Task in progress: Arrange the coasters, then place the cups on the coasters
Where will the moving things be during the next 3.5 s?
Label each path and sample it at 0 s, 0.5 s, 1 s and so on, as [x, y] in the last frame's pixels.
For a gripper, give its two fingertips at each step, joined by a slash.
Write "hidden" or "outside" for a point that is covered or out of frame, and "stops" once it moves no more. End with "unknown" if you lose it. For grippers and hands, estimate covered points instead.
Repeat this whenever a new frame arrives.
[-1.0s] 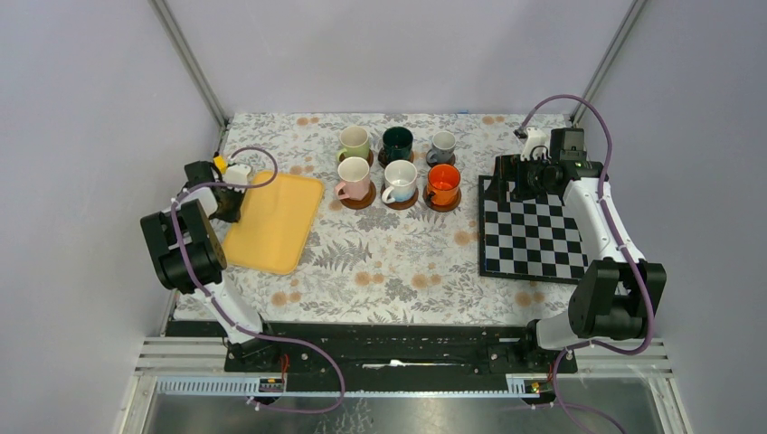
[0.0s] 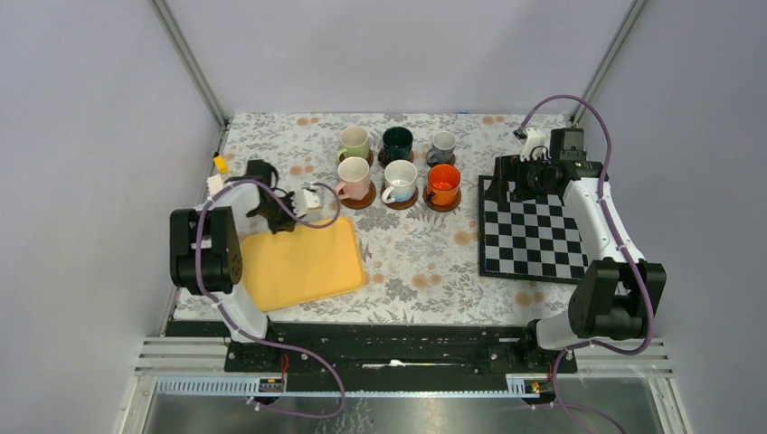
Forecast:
yellow tray: [302, 264] [342, 265] [382, 263] [390, 263] stops
robot's left gripper: [293, 229]/[294, 229] [346, 236]/[346, 237] [381, 228]/[382, 228] [392, 224]/[392, 226] [392, 217]/[394, 230] [393, 187]/[400, 219] [298, 161]/[323, 173] [263, 199]/[290, 198]

